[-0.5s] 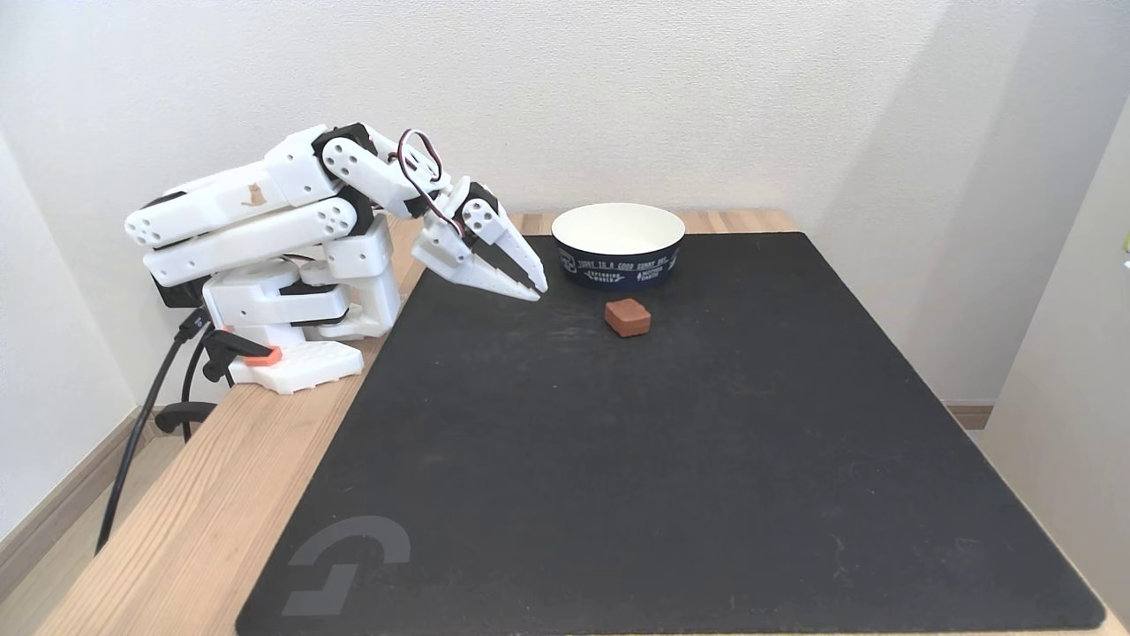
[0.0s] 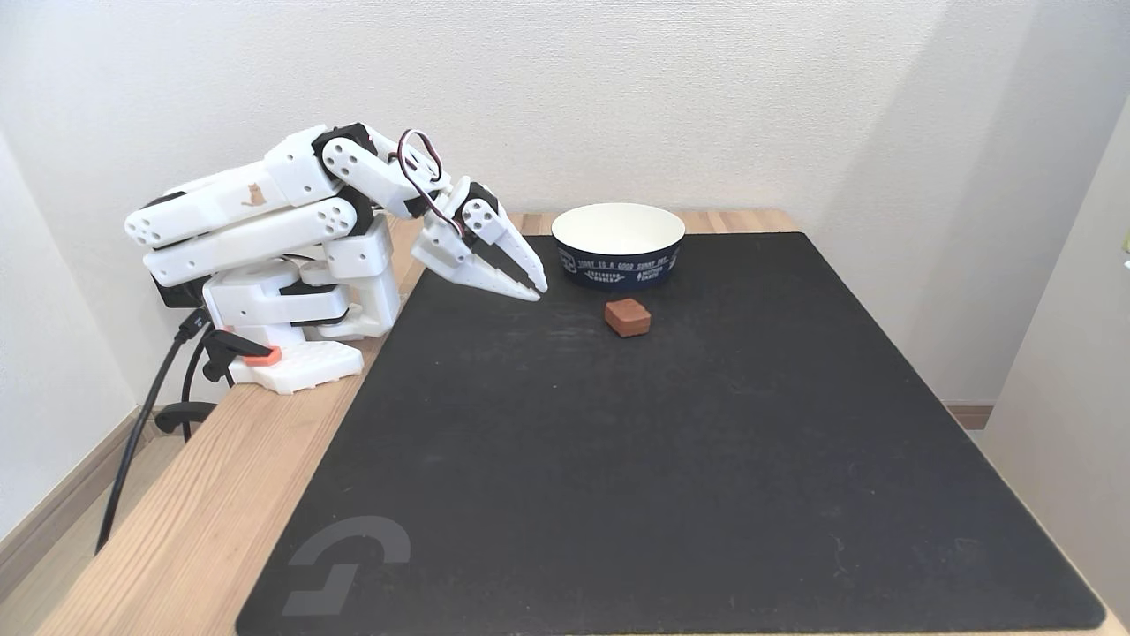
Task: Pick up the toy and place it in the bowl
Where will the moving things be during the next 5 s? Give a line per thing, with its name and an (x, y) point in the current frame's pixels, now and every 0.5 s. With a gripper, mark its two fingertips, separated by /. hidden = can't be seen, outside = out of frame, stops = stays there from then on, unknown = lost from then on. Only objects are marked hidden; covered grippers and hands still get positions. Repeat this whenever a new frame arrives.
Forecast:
small brown block: (627, 318) (627, 318) (627, 318) (627, 318) (627, 318) (627, 318) (632, 283) (637, 239) (643, 194) (640, 241) (638, 256)
white robot gripper: (539, 297)/(546, 290) (539, 297)/(560, 267) (539, 297)/(574, 245) (539, 297)/(588, 223) (530, 300)/(591, 230) (566, 283)/(649, 241) (591, 259)/(664, 227) (610, 234)/(665, 207) (628, 208)/(666, 186) (598, 224)/(642, 172) (579, 250)/(601, 223)

